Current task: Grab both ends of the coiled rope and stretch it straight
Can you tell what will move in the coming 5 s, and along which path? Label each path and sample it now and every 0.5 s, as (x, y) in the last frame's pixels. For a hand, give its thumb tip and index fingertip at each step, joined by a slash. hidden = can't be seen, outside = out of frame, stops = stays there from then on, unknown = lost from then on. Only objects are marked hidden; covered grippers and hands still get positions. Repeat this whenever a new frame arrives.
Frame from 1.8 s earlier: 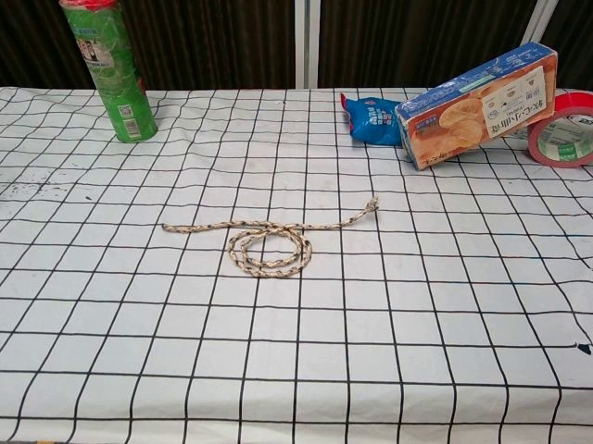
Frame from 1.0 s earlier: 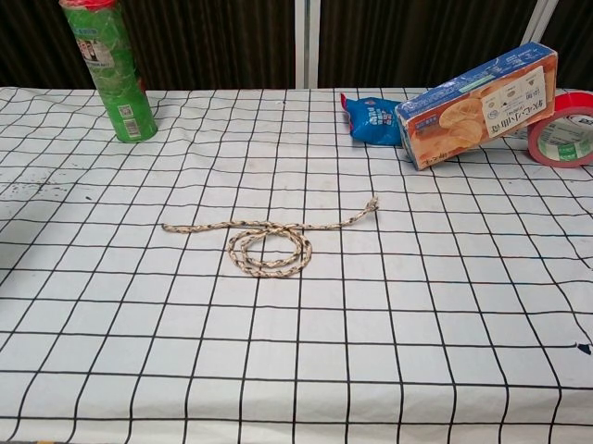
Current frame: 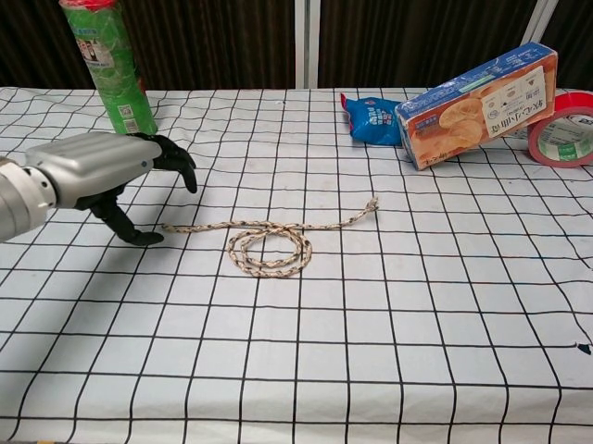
beige braided rope: (271, 241) (271, 241) (271, 241) (271, 241) (271, 241) (270, 240) (269, 239) (266, 238) (260, 235) stops
left robot hand: (162, 238)/(194, 191) (181, 243)/(200, 208) (192, 239)/(200, 219) (194, 233)/(198, 223) (195, 228)/(195, 220) (187, 224)/(188, 216) (186, 221)/(187, 214) (180, 217)/(181, 209) (172, 212)/(172, 204) (169, 210)/(170, 203) (166, 209)/(167, 202)
right robot hand: outside outside outside outside outside outside outside (437, 211)/(407, 174) (401, 211)/(376, 182) (380, 212)/(356, 188) (367, 211)/(346, 192)

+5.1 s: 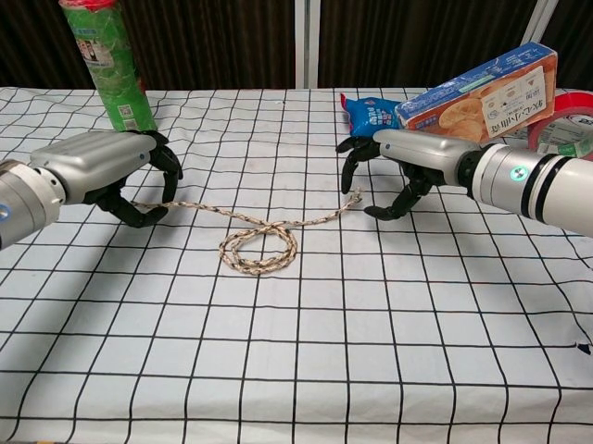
beige braided rope: (257, 234) (256, 234) (255, 234) (255, 234) (253, 230) (249, 224) (268, 227) (295, 219) (308, 211) (308, 225) (306, 228)
left robot hand: (166, 209)/(167, 202) (164, 209)/(164, 201) (161, 209)/(162, 201) (160, 208)/(161, 201) (151, 206)/(151, 198) (116, 195)/(116, 188) (74, 189)/(73, 182) (31, 181)/(30, 174) (29, 197)/(28, 190) (36, 210)/(34, 203) (37, 215)/(36, 206)
right robot hand: (365, 210)/(345, 192) (360, 213)/(347, 202) (357, 212)/(350, 205) (357, 210)/(353, 204) (369, 207)/(365, 201) (406, 207)/(402, 201) (496, 209)/(493, 201) (575, 207)/(574, 200) outside outside outside

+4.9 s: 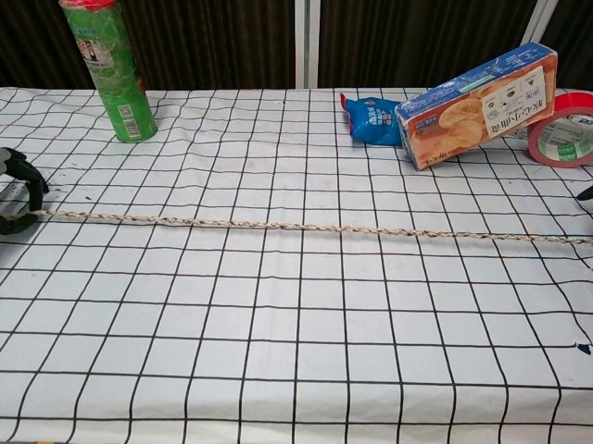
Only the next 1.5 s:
beige braided rope: (308, 228) (298, 230) (291, 232) (291, 232)
left robot hand: (37, 217)/(35, 210) (34, 205)/(40, 191) (32, 195)/(44, 176) outside

